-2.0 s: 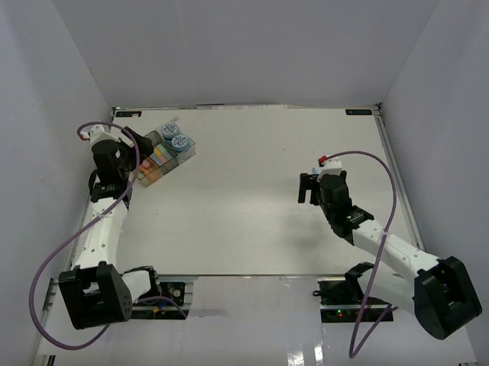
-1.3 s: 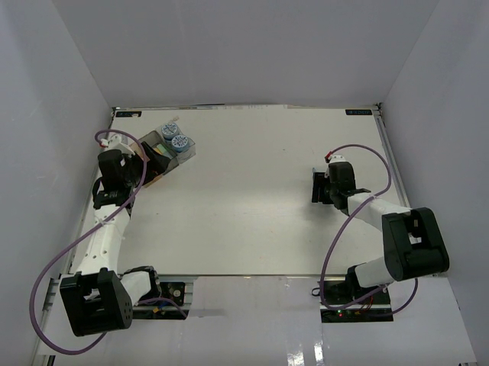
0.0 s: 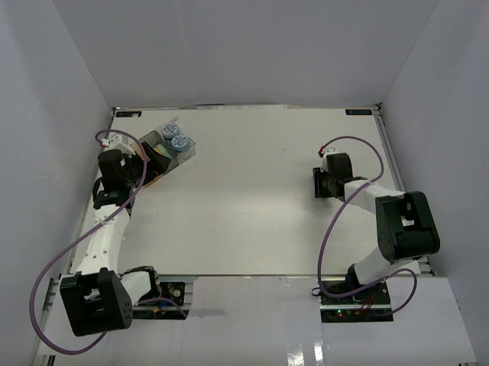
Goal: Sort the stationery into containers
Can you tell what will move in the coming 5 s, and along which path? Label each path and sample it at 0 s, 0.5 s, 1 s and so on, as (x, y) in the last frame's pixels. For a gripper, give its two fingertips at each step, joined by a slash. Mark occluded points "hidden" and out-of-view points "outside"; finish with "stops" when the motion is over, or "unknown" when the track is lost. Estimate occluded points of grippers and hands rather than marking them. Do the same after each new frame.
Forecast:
blue highlighter: (315, 177) (315, 177) (294, 176) (253, 169) (233, 174) (230, 173) (230, 173) (233, 173) (235, 173) stops
robot's left gripper: (151, 169)/(169, 159) (151, 169)/(169, 159) (154, 169)/(172, 159) (177, 176)/(190, 166) (203, 177)/(216, 168) (206, 173)/(218, 163) (207, 170)/(219, 161) (211, 170)/(222, 162) (218, 172)/(231, 165) (221, 173)/(236, 168) (220, 174)/(237, 170)
robot's right gripper: (315, 192)/(324, 190) (317, 191)/(322, 190) (298, 190)/(303, 188) (257, 176)/(261, 173) (240, 185)/(244, 181) (238, 185)/(241, 180) (238, 185)/(241, 180) (239, 184)/(242, 179) stops

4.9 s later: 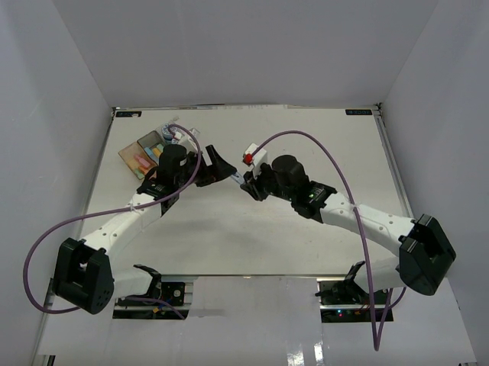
robot's left gripper: (220, 174)/(236, 169) (223, 174)/(240, 172) (224, 163)/(242, 164) (220, 155)/(239, 156) (224, 164)/(237, 167) (231, 172)/(237, 173) (236, 173)/(238, 174) (239, 173)/(241, 173) (240, 171)/(242, 172) (237, 172)/(240, 173) (195, 145)/(199, 145)
robot's right gripper: (241, 185)/(244, 180) (241, 182)/(245, 178) (243, 184)/(247, 180) (243, 183)/(246, 178) (242, 185)/(245, 179) (242, 185)/(245, 179) (244, 186)/(247, 180) (246, 185)/(250, 179) (246, 182)/(250, 176) (239, 180)/(252, 158) (258, 195)/(275, 173)

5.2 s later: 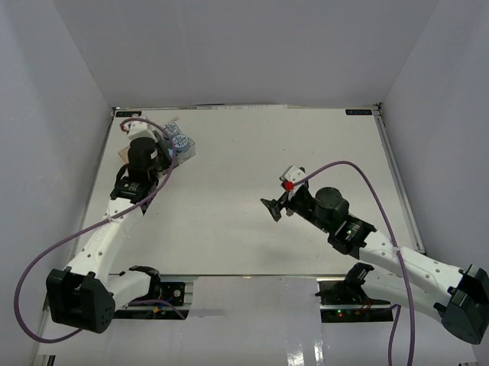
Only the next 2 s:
robot's left gripper: (164, 150)/(167, 149) (125, 157)/(128, 154) (128, 159)/(133, 153) (125, 160)/(140, 143) (124, 149)/(151, 141)
robot's right gripper: (261, 198)/(279, 178) (263, 203)/(281, 184) (265, 205)/(283, 187) (270, 201)/(289, 184) (310, 176)/(339, 169)

